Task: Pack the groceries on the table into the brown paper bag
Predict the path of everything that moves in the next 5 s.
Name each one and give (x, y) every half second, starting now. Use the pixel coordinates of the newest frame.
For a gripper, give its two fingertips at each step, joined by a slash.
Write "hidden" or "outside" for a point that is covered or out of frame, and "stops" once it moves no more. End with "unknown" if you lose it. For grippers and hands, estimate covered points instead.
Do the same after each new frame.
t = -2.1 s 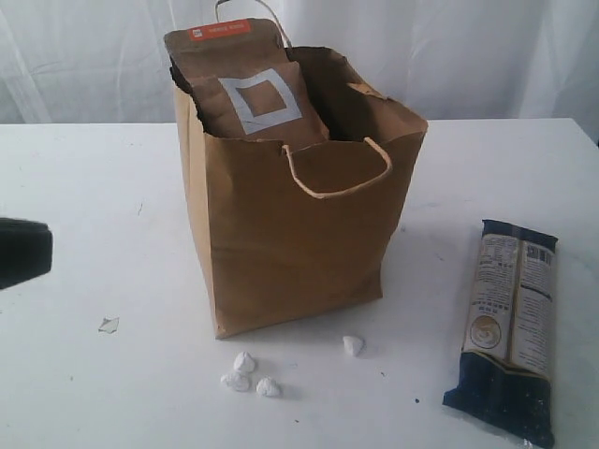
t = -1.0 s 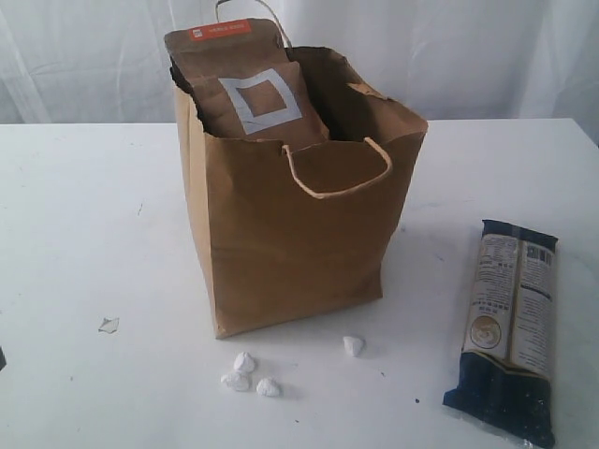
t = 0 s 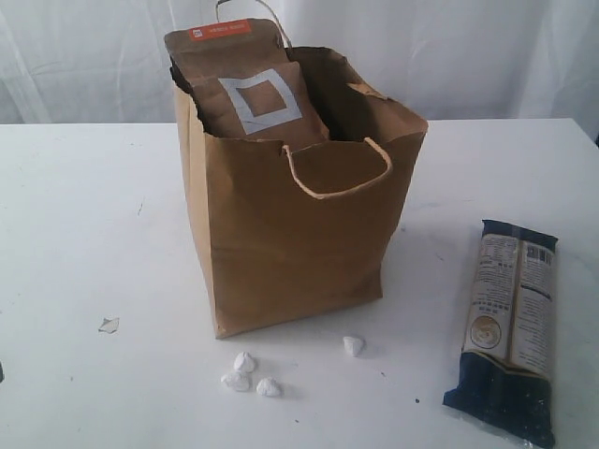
blue and white spaghetti packet: (508, 329) (508, 329) (508, 329) (508, 329) (508, 329) (508, 329) (508, 329) (508, 329) (509, 329) (516, 333) (523, 337)
robot's right gripper: outside outside outside outside outside (506, 288)/(597, 295) (489, 265)/(568, 288) (487, 233)/(558, 249) (479, 258)/(547, 270) (483, 256)/(532, 261) (490, 256)/(530, 260)

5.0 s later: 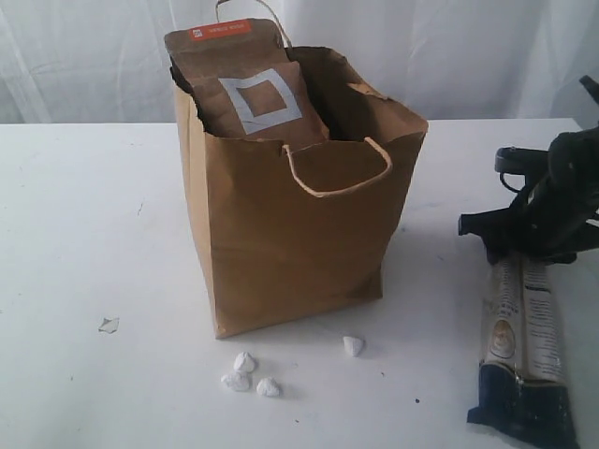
blue and white spaghetti packet: (523, 337) (536, 268) (561, 261) (568, 213) (561, 140) (530, 23) (430, 16) (354, 25) (327, 45) (291, 33) (303, 73)
robot's right gripper: (490, 256)/(530, 260) (525, 158)/(566, 165) (561, 154)/outside (579, 110)/outside (569, 23)/outside outside outside outside outside outside outside

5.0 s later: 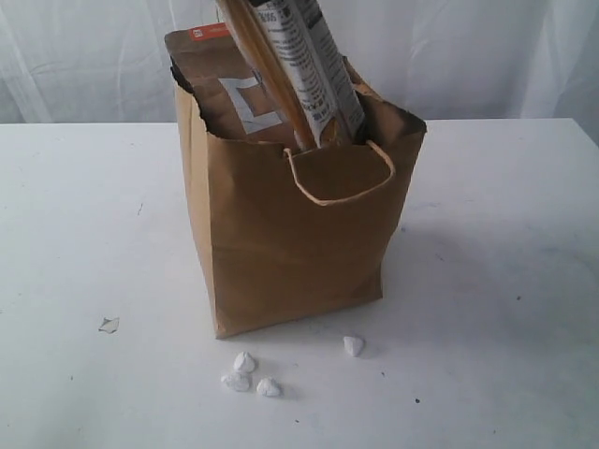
blue and white spaghetti packet: (303, 73) (312, 89) (294, 77) (302, 87) (287, 94) (281, 102) (299, 115) (284, 125) (263, 129) (258, 130) (256, 131)
robot's right gripper: outside (223, 1)/outside outside (212, 2)/outside outside outside (220, 1)/outside outside outside outside (214, 1)/outside

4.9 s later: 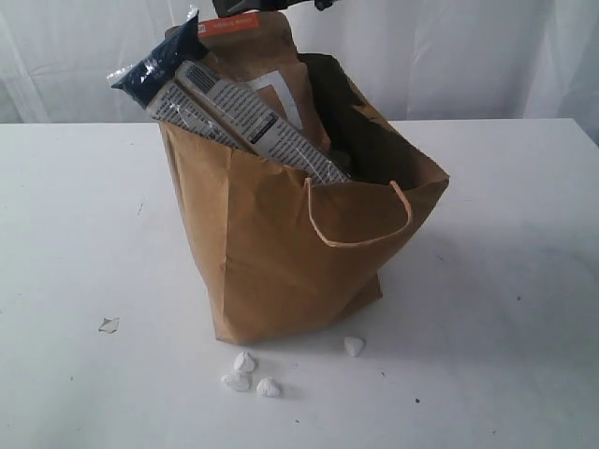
blue and white spaghetti packet: (256, 131) (256, 131) (256, 131) (256, 131) (256, 131) (256, 131) (256, 131) (256, 131) (253, 145) (250, 169) (255, 198)
robot's right gripper: (214, 0)/outside (233, 32)/(278, 20) (307, 51)/(351, 28) (402, 129)/(447, 96) (563, 294)/outside (455, 424)/(502, 394) (372, 387)/(412, 359) (343, 373)/(382, 347) (336, 372)/(373, 348) (355, 365)/(356, 365) (358, 373)/(358, 372)

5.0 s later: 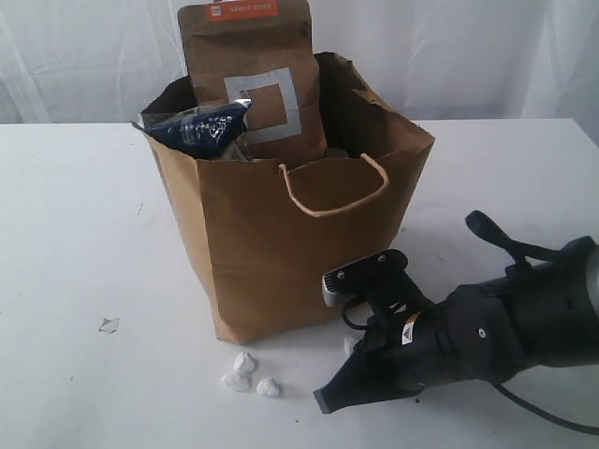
small white garlic clove: (353, 345) (353, 345) (353, 345) hidden hidden hidden (390, 359) (411, 312) (381, 133) (319, 128) hidden
robot's right gripper: (358, 373)/(358, 372) (394, 401)/(394, 401) (367, 351)/(403, 336) (347, 345)/(399, 320) (333, 350)/(379, 325) (350, 347)/(357, 343) (391, 375)/(396, 373) (412, 343)/(417, 341) (388, 116)/(393, 114) (302, 111)/(307, 109) (283, 104)/(342, 82)

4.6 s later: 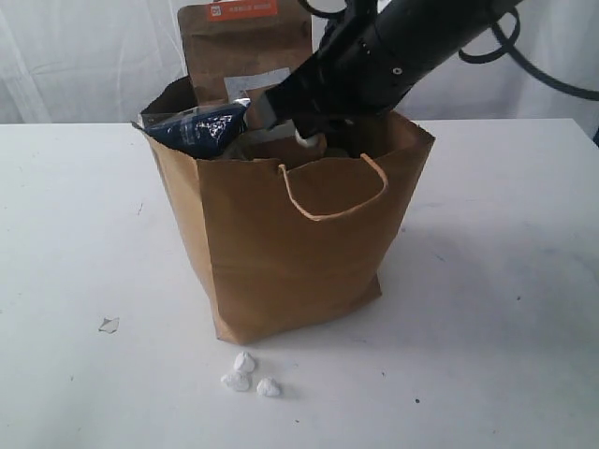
robot's right gripper: (295, 128)/(312, 121) (298, 78)/(358, 55) (466, 165)/(531, 125) outside/(387, 400) (286, 440)/(307, 381) (260, 422)/(280, 368) (259, 400)/(265, 388) (267, 411)/(272, 401) outside outside outside

